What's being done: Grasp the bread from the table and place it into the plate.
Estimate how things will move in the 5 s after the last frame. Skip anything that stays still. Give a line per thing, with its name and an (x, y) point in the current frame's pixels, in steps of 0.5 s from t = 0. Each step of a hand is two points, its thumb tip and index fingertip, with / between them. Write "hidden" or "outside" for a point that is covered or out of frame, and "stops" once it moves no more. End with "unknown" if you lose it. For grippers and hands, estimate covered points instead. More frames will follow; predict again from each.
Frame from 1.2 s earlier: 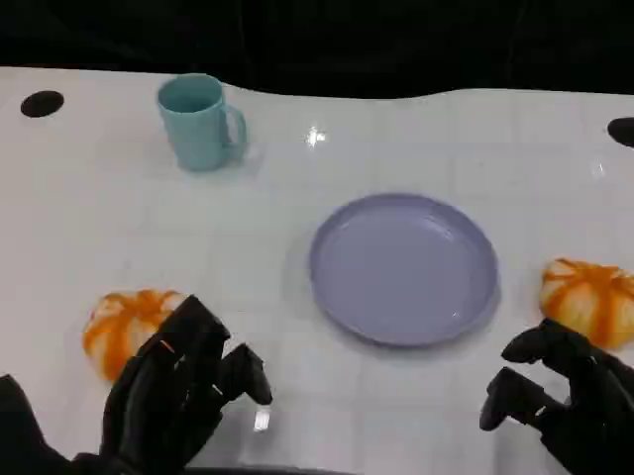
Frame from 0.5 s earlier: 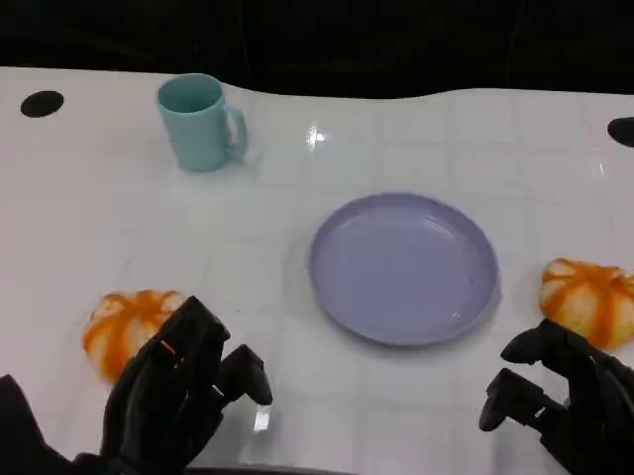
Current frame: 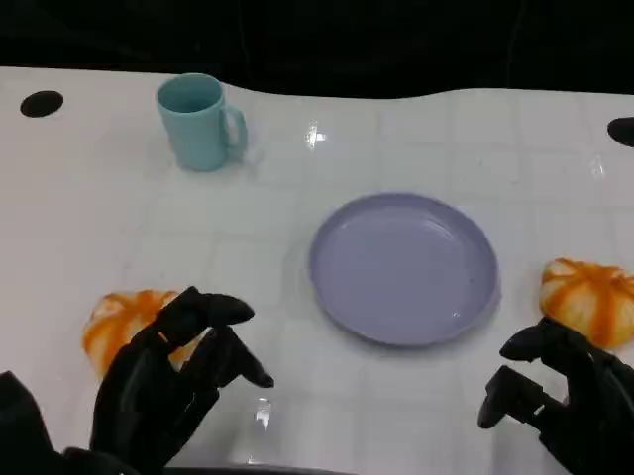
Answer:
orange-striped bread bun: (141, 335) (141, 335) (141, 335) (141, 335) (141, 335) (143, 329) (146, 314) (157, 300) (199, 277) (257, 248) (316, 219)
left robot hand: (270, 384)/(252, 313) (235, 386)/(233, 293) (200, 389)/(214, 274) (171, 377)/(197, 255) (162, 368)/(193, 266) (164, 356)/(188, 278) (168, 338)/(183, 280) (182, 324)/(188, 278) (224, 304)/(228, 261) (280, 277)/(285, 232) (336, 250)/(343, 204)

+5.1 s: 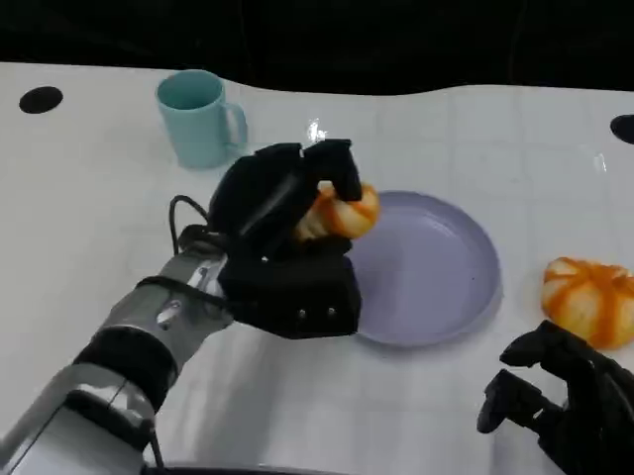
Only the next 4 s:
orange-striped bread bun: (328, 213) (350, 236) (372, 260) (386, 275) (387, 277) stops
left robot hand: (348, 244)/(355, 198) (364, 257)/(385, 206) (380, 269)/(416, 215) (377, 280)/(413, 223) (345, 291)/(359, 231) (313, 301)/(306, 239) (290, 329)/(266, 265) (279, 381)/(245, 315) (270, 423)/(229, 355)

